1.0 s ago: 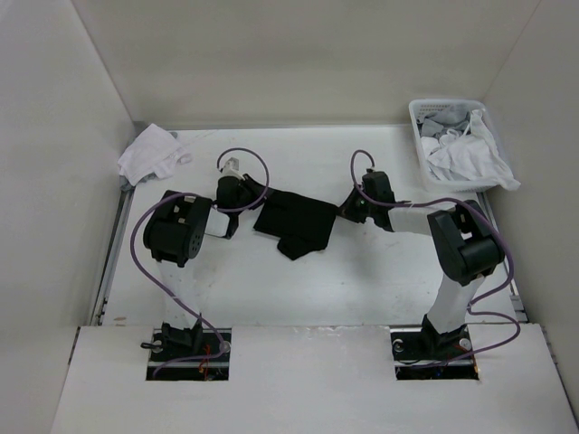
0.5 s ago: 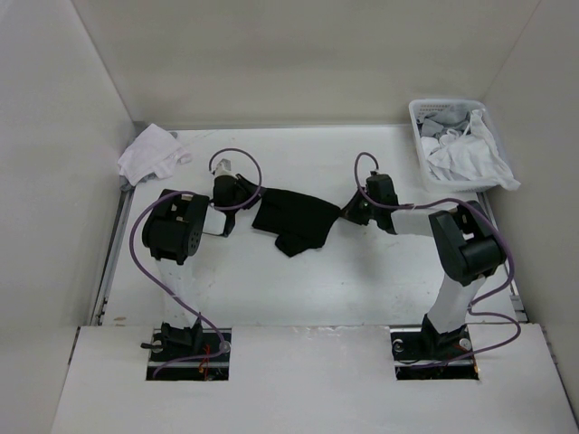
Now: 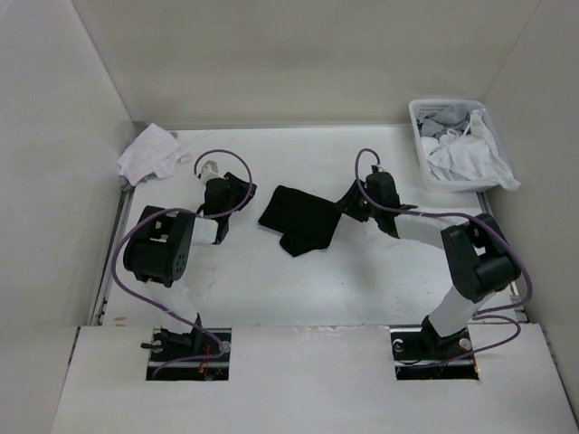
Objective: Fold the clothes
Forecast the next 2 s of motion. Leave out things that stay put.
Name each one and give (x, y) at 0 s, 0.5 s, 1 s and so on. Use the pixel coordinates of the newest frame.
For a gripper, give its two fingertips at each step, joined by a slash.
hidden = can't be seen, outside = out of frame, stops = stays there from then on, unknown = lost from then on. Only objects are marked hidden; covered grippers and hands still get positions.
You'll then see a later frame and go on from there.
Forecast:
robot's left gripper: (250, 191)/(255, 186) (295, 200)/(299, 199) (281, 187)/(286, 184) (265, 196)/(276, 190) (238, 224)/(255, 217)
robot's right gripper: (334, 206)/(341, 210) (317, 226)/(317, 226) (318, 234)/(318, 234) (320, 207)/(333, 209) (352, 214)/(375, 220)

